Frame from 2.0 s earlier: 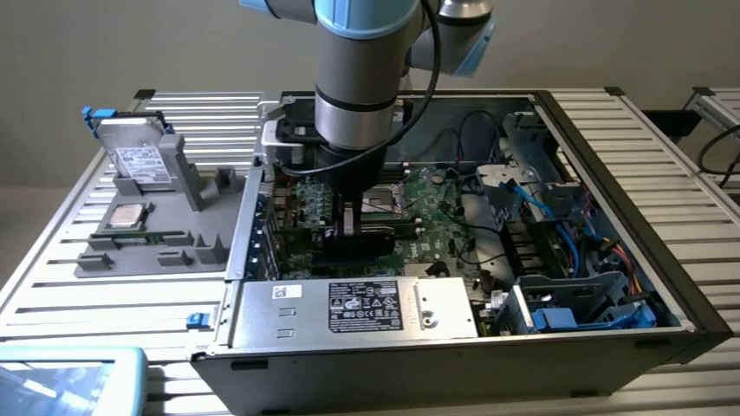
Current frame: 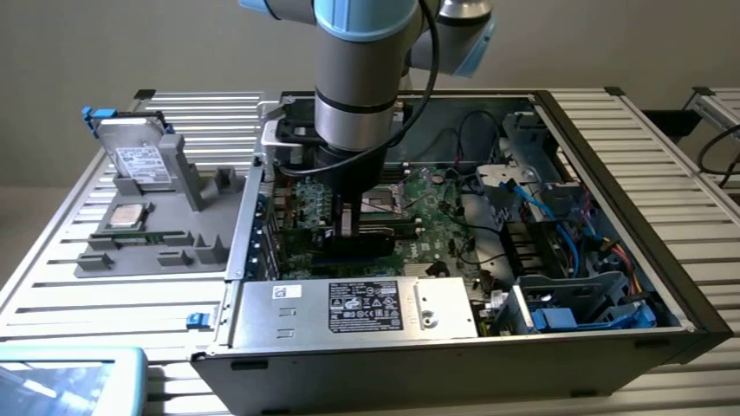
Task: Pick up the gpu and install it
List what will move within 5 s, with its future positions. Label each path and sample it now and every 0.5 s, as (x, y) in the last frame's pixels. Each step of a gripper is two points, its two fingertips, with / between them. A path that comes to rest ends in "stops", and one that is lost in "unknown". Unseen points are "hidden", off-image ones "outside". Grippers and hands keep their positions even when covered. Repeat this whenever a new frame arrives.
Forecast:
gripper: (340, 238)/(340, 248) (340, 238)/(340, 248) (339, 238)/(339, 248) (339, 238)/(339, 249) (339, 239)/(339, 250) (339, 239)/(339, 250) (339, 239)/(339, 250) (339, 236)/(339, 252) (340, 227)/(340, 246) (340, 216)/(339, 235) (339, 209)/(339, 228)

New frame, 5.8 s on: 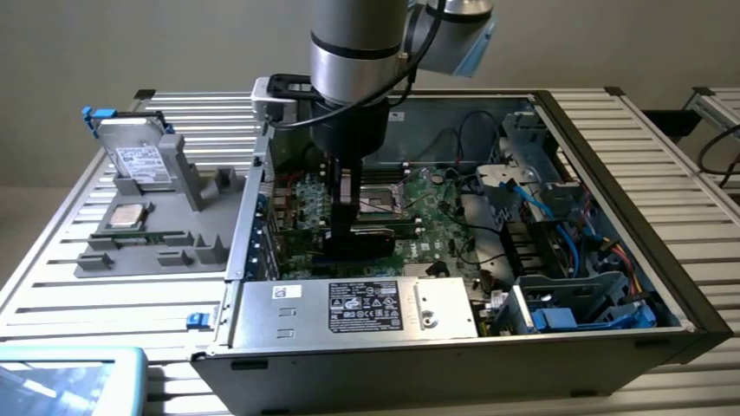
gripper: (339, 209)/(339, 228) (339, 209)/(339, 228) (339, 213)/(339, 225) (339, 219)/(339, 220) (332, 220)/(332, 221) (330, 221)/(330, 222) (329, 222)/(329, 223) (330, 224)/(330, 225) (330, 225)/(330, 226) (330, 229)/(330, 230) (331, 221)/(331, 222)

